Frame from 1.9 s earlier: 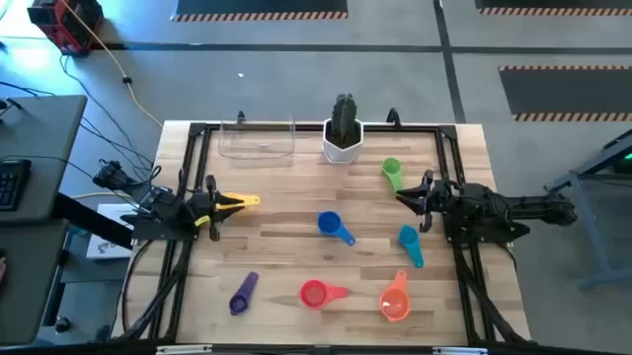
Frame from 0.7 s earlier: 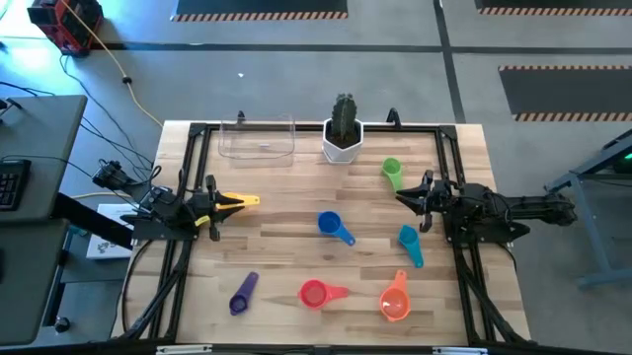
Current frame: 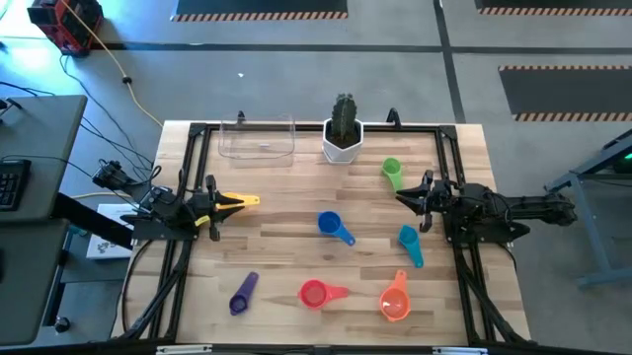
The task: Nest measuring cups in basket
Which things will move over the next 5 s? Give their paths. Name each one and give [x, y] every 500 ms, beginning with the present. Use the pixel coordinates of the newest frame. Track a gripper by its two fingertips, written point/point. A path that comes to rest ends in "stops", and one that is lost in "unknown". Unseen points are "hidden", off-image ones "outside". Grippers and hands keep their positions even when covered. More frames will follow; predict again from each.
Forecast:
robot's left gripper: [244, 203]/[244, 206] [244, 203]/[244, 206] [244, 202]/[244, 206] [243, 196]/[243, 200] [242, 193]/[242, 196] [241, 192]/[242, 195] [239, 188]/[240, 190] [235, 180]/[235, 182] [229, 168]/[231, 171] [224, 162]/[225, 166] [236, 165]/[237, 170]
robot's right gripper: [395, 196]/[396, 193] [395, 196]/[396, 193] [395, 196]/[396, 193] [395, 196]/[396, 193] [395, 196]/[396, 193] [395, 196]/[396, 193] [395, 196]/[396, 193] [396, 196]/[396, 193] [399, 192]/[398, 189] [412, 176]/[411, 173] [422, 169]/[421, 166]

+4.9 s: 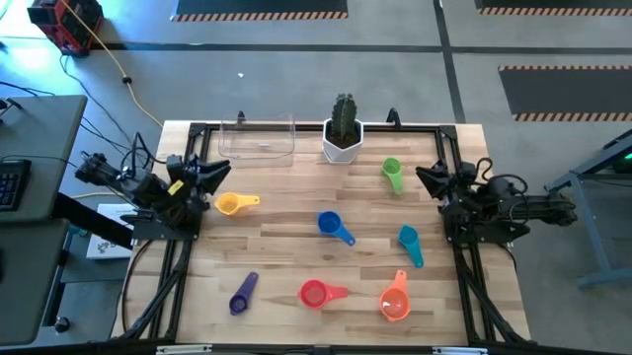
robot's left gripper: [231, 163]/[232, 168] [266, 185]/[267, 193] [296, 219]/[296, 228] [308, 252]/[307, 260] [308, 263]/[307, 271] [307, 272]/[306, 279] [305, 270]/[304, 279] [311, 277]/[310, 285] [316, 280]/[315, 288] [312, 277]/[312, 285] [311, 280]/[311, 281]
robot's right gripper: [417, 171]/[417, 168] [429, 167]/[427, 164] [420, 169]/[418, 166] [400, 184]/[399, 181] [387, 196]/[387, 193] [377, 201]/[377, 199] [371, 204]/[372, 203] stops

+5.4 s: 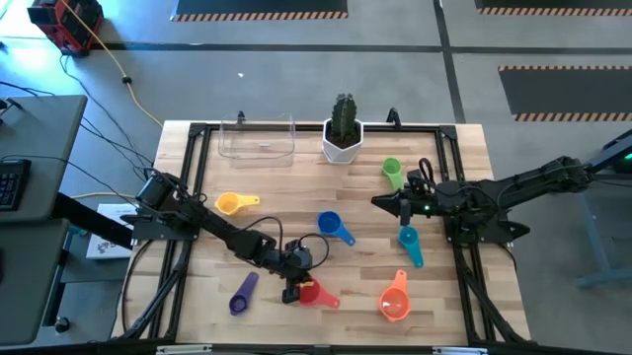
red measuring cup: [314, 294] [319, 293] [328, 282] [337, 270] [343, 262] [342, 259] [340, 257] [335, 261] [329, 267] [324, 273] [319, 277]
robot's left gripper: [311, 281]/[311, 281] [316, 279]/[316, 279] [323, 269]/[323, 269] [331, 261]/[331, 261] [342, 243]/[342, 243] [345, 233]/[345, 233] [336, 237]/[336, 238] [332, 243]/[332, 243] [329, 249]/[329, 250] [322, 254]/[322, 254] [320, 261]/[320, 262]
robot's right gripper: [371, 201]/[372, 199] [374, 208]/[374, 207] [378, 214]/[377, 212] [379, 215]/[378, 212] [389, 209]/[388, 205] [394, 213]/[395, 210] [379, 232]/[381, 229] [358, 247]/[360, 244] [347, 256]/[349, 253] [344, 256]/[347, 252] [339, 262]/[343, 256]

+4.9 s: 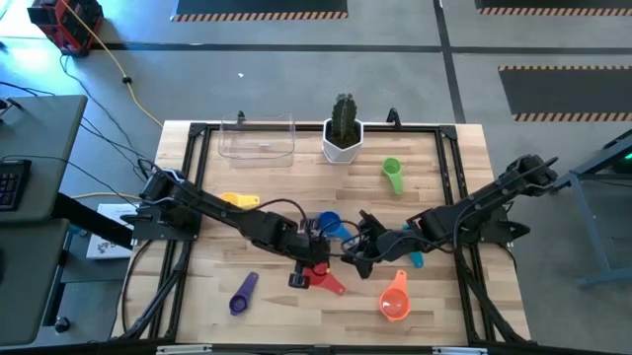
red measuring cup: [321, 276] [310, 286] [317, 278] [324, 271] [337, 263] [345, 260] [347, 258] [348, 255] [349, 256] [362, 269] [374, 281]
robot's left gripper: [320, 259]/[320, 259] [309, 267]/[309, 268] [308, 269]/[308, 269] [319, 255]/[319, 255] [336, 243]/[336, 243] [344, 241]/[344, 242] [345, 241]/[345, 241] [345, 236]/[345, 236] [351, 233]/[351, 237] [341, 230]/[341, 234] [334, 233]/[335, 236]
robot's right gripper: [341, 260]/[345, 254] [334, 264]/[336, 260] [336, 261]/[338, 256] [336, 248]/[340, 244] [341, 250]/[345, 245] [345, 249]/[349, 245] [346, 245]/[348, 243] [347, 242]/[347, 242] [348, 245]/[348, 245] [356, 254]/[356, 254] [366, 273]/[366, 273]

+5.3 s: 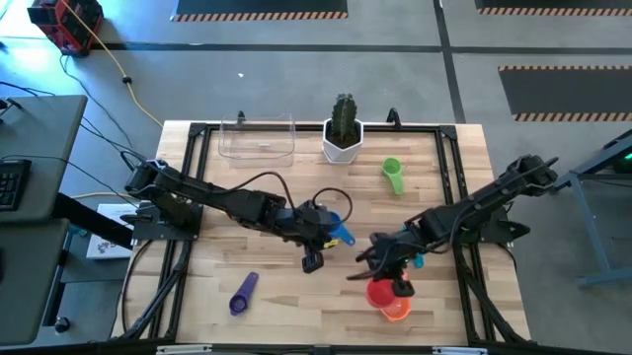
red measuring cup: [382, 288] [395, 296] stops
robot's left gripper: [333, 240]/[334, 243] [332, 241]/[334, 244] [332, 240]/[334, 243] [332, 240]/[334, 243] [332, 240]/[334, 243] [332, 240]/[334, 243] [332, 240]/[334, 243] [309, 239]/[310, 243] [266, 231]/[268, 234] [241, 222]/[243, 225] [255, 221]/[257, 224]
robot's right gripper: [375, 281]/[375, 281] [386, 289]/[386, 289] [387, 294]/[387, 294] [386, 295]/[386, 295] [388, 295]/[388, 295] [387, 296]/[387, 295] [388, 297]/[385, 292] [381, 289]/[379, 283] [369, 281]/[368, 276] [359, 270]/[358, 265] [355, 263]/[355, 258]

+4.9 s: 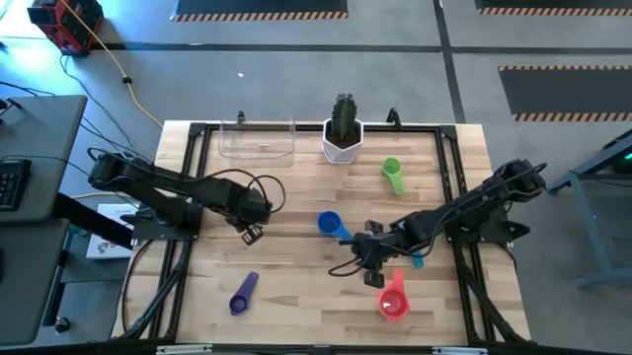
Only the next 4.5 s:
blue measuring cup: [334, 227] [334, 227] [334, 227] [334, 227] [334, 227] [334, 227] [336, 227] [340, 230] [341, 247] [339, 270]
robot's left gripper: [245, 219]/[247, 222] [286, 215]/[287, 221] [286, 214]/[287, 222] [281, 215]/[283, 223] stops
robot's right gripper: [355, 264]/[356, 259] [348, 260]/[350, 256] [332, 244]/[333, 240] [324, 217]/[325, 213] [321, 224]/[323, 220] [323, 235]/[325, 231] [326, 236]/[328, 232] [329, 236]/[329, 235] [325, 248]/[325, 248] [342, 283]/[342, 283]

